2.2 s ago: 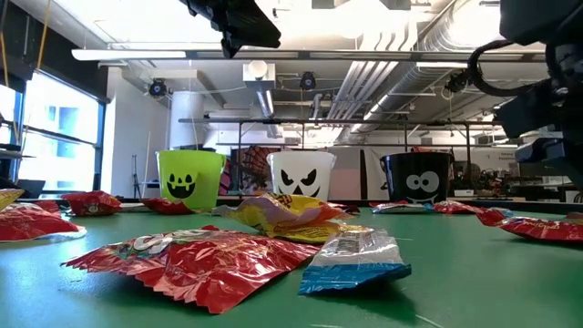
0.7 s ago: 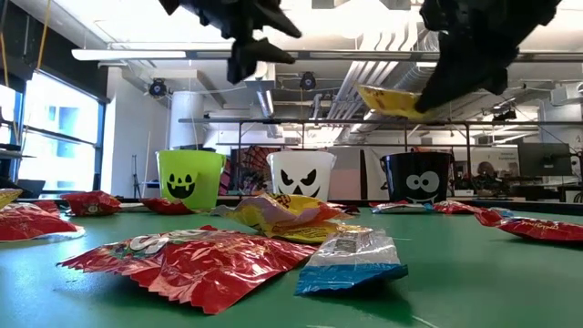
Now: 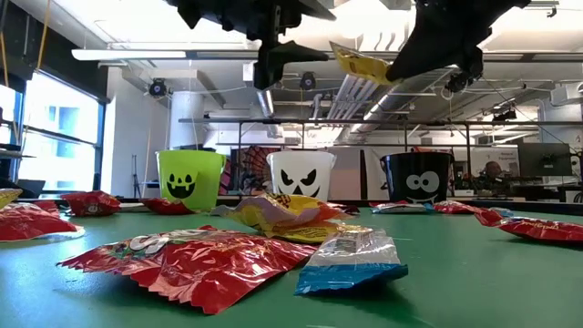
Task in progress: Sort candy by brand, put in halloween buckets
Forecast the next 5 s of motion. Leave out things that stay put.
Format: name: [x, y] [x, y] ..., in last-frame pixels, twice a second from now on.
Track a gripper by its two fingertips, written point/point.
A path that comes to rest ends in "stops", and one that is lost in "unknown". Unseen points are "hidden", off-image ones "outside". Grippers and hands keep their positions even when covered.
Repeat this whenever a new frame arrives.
yellow candy packet: [365, 66] [353, 54] [353, 58] [347, 73] [304, 90] [221, 117] [193, 143] hidden hidden hidden hidden
robot's left gripper: [327, 57]/[335, 22] [332, 59]/[338, 29] [335, 45]/[335, 45] [333, 64]/[333, 64] [300, 75]/[300, 75] [215, 103]/[215, 103] [199, 131]/[199, 131] [200, 154]/[200, 154] [193, 161]/[197, 161] [197, 142]/[203, 140] [220, 117]/[220, 117]
robot's right gripper: [389, 81]/[389, 81] [376, 70]/[376, 70] [375, 69]/[375, 69] [365, 74]/[374, 86] [358, 85]/[369, 94] [356, 88]/[368, 98] [356, 90]/[369, 100] [355, 94]/[368, 104] stops

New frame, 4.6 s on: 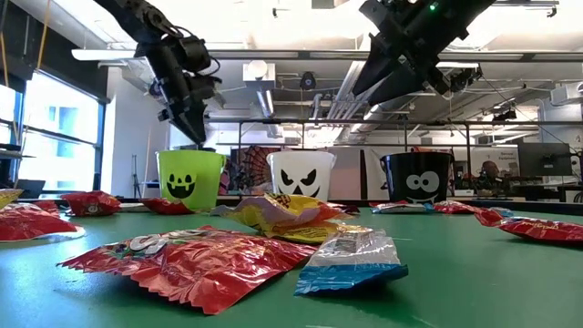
yellow and red candy pouch: [283, 212] [283, 212] [283, 212] [283, 212] [284, 212] [286, 212] [295, 210] [305, 182] [299, 125] [239, 101] [197, 121]
robot's left gripper: [200, 142]/[204, 140] [226, 103]/[226, 103] [217, 70]/[217, 70] [195, 43]/[195, 42] [226, 111]/[211, 101] [242, 200]/[222, 206] [259, 212]/[246, 228] [261, 211]/[260, 212] [273, 121]/[273, 121] [221, 90]/[221, 90] [172, 117]/[172, 117]
robot's right gripper: [354, 95]/[368, 105] [360, 97]/[365, 103] [404, 117]/[404, 117] [410, 101]/[410, 101] [411, 99]/[411, 99] [415, 104]/[415, 104] [417, 106]/[417, 106] [417, 107]/[417, 107] [414, 108]/[414, 108] [377, 118]/[377, 118] [352, 112]/[352, 112]

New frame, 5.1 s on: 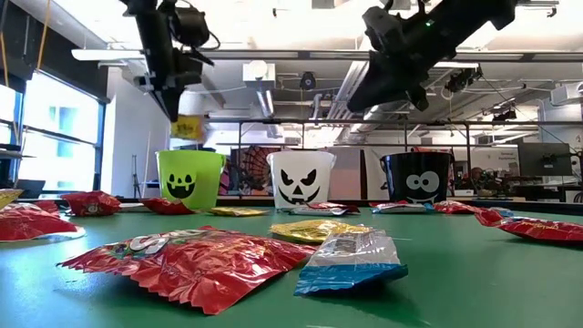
robot's left gripper: [175, 122]/[175, 122] [175, 146]/[175, 146] [182, 166]/[182, 166] [184, 166]/[188, 167] [188, 143]/[191, 143] [197, 99]/[197, 99] [197, 64]/[197, 64] [113, 16]/[113, 16] outside outside outside
robot's right gripper: [349, 109]/[349, 109] [349, 110]/[349, 110] [350, 112]/[350, 112] [351, 113]/[351, 113] [350, 115]/[350, 115] [351, 118]/[351, 118] [369, 133]/[369, 133] stops

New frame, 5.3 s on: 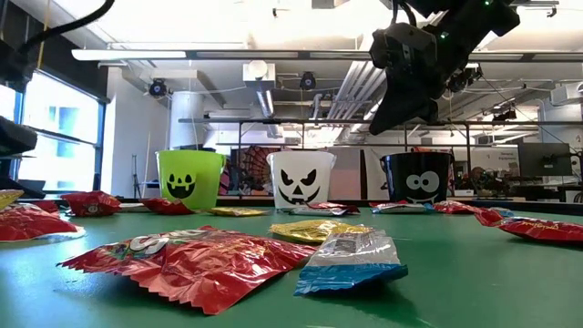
yellow and red candy pouch: hidden hidden hidden hidden [153, 34] [183, 55] [212, 76] [220, 108] [201, 140] [194, 149] hidden
robot's left gripper: outside outside outside outside [147, 56]/[147, 56] [194, 80]/[194, 80] [213, 76]/[213, 76] [204, 114]/[204, 114] [184, 139]/[184, 138] [179, 143]/[179, 143] [182, 161]/[182, 161]

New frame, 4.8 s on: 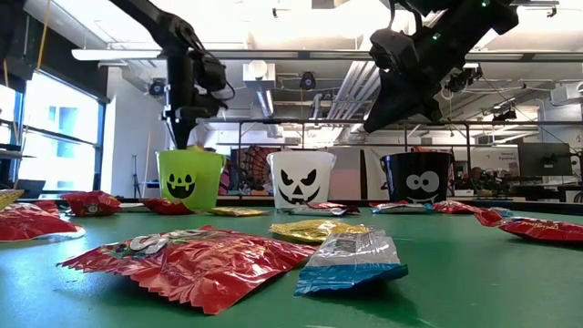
robot's left gripper: [181, 153]/[181, 153] [184, 162]/[184, 162] [193, 154]/[195, 156] [207, 115]/[213, 115] [238, 91]/[244, 88] [262, 91]/[267, 87] [279, 84]/[283, 78] [287, 80]/[291, 72] [290, 76]/[293, 67] stops
robot's right gripper: [366, 131]/[366, 131] [366, 131]/[366, 131] [366, 131]/[366, 131] [366, 131]/[366, 131] [366, 131]/[366, 131] [371, 130]/[376, 136] [406, 132]/[411, 140] [470, 113]/[471, 129] outside outside outside

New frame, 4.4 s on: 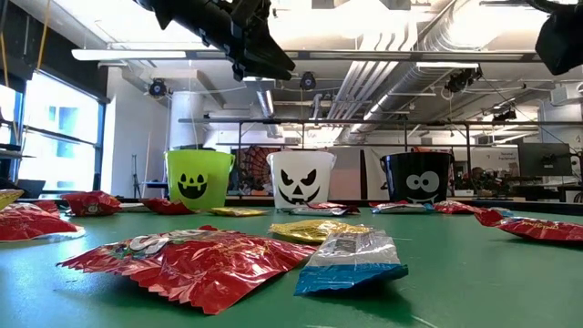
yellow candy packet: hidden hidden hidden hidden hidden hidden [408, 97] [343, 57] [338, 52] [335, 34] [334, 25]
robot's left gripper: [290, 76]/[294, 68] [290, 76]/[294, 68] [290, 76]/[294, 68] [290, 76]/[294, 68] [291, 76]/[294, 67] [293, 70]/[295, 58] [300, 57]/[301, 45] [308, 39]/[312, 25] [307, 36]/[314, 21] [311, 25]/[319, 8] [322, 25]/[329, 11]
robot's right gripper: outside outside outside outside outside [555, 123]/[555, 123] [399, 70]/[399, 70] [357, 36]/[357, 36] [351, 29]/[351, 29] [348, 10]/[348, 10] [346, 3]/[346, 3]

